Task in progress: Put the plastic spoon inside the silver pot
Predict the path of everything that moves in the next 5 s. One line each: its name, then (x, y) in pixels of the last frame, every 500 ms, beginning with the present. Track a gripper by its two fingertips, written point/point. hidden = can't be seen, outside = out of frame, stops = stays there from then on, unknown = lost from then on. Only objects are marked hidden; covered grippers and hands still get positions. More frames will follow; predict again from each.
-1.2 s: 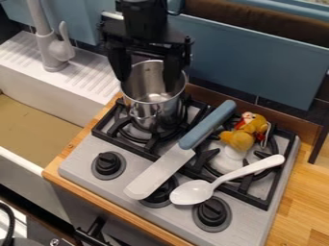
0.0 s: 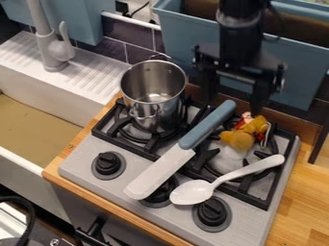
white plastic spoon: (220, 181) (220, 181) (220, 181) (220, 181) (220, 181) (219, 181) (218, 180) (230, 176) (226, 151) (200, 98) (176, 67)
black robot gripper: (209, 102)/(255, 116) (221, 124)/(261, 146) (233, 134)/(269, 162) (240, 142)/(275, 172) (241, 157)/(274, 186) (241, 162)/(265, 185) (244, 164)/(256, 178) (252, 157)/(260, 165) (249, 123)/(258, 129) (221, 65)/(230, 71) (195, 30)/(204, 36)

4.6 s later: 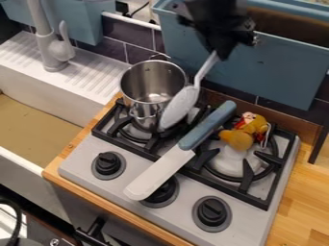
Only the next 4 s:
white plastic spoon: (194, 87) (172, 62) (172, 59) (174, 62) (165, 71) (161, 75) stops
black robot gripper: (214, 53)/(224, 60) (190, 24)/(199, 30) (187, 25)/(197, 30) (188, 30)/(198, 35) (184, 30)/(205, 39) (176, 37)/(207, 49) (177, 51)/(213, 69) (176, 61)/(216, 77) (175, 70)/(220, 85)

